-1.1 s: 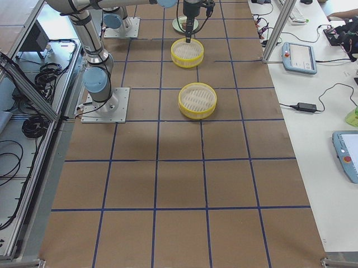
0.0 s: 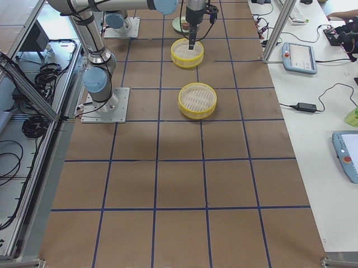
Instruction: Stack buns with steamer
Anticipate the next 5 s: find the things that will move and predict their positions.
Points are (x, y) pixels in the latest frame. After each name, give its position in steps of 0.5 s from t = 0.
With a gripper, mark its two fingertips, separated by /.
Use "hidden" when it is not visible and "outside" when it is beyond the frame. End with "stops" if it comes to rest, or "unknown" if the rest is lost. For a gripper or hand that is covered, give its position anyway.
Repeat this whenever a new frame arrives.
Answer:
yellow steamer tray: (197, 100) (197, 100) (197, 100) (197, 100) (196, 100) (196, 98) (197, 93) (195, 81) (193, 67) (191, 54) (190, 46)
white bun: (182, 21) hidden hidden (182, 21) (183, 15) (185, 13) (188, 20) hidden hidden hidden hidden
left gripper: outside outside outside (186, 22)/(186, 18) (187, 16)/(187, 13) (188, 14)/(188, 11) (191, 20)/(191, 17) (191, 29)/(191, 25) (191, 38)/(191, 34) (190, 44)/(190, 41) (190, 27)/(190, 24)
right gripper: (191, 50)/(191, 46) (191, 77)/(192, 73) (195, 96)/(196, 92) (199, 114)/(199, 110) (199, 117)/(200, 114) (200, 114)/(200, 112) (201, 108)/(202, 106) (199, 95)/(200, 93) (196, 80)/(196, 78) (193, 65)/(193, 63) (189, 58)/(189, 55)

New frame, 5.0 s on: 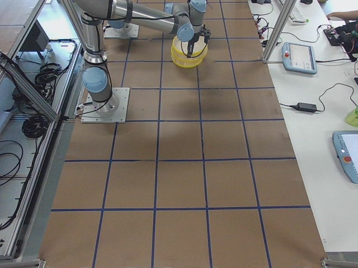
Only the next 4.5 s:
left gripper: (190, 27)/(190, 24) (189, 27)/(189, 24) (189, 27)/(189, 24) (189, 27)/(189, 24) (189, 31)/(189, 27) (189, 34)/(189, 31) (190, 38)/(190, 35) outside outside outside
right gripper: (189, 58)/(189, 55) (187, 57)/(188, 55) (186, 56)/(187, 54) (185, 56)/(186, 53) (188, 50)/(188, 47) (190, 45)/(191, 42) (192, 40)/(193, 37) stops

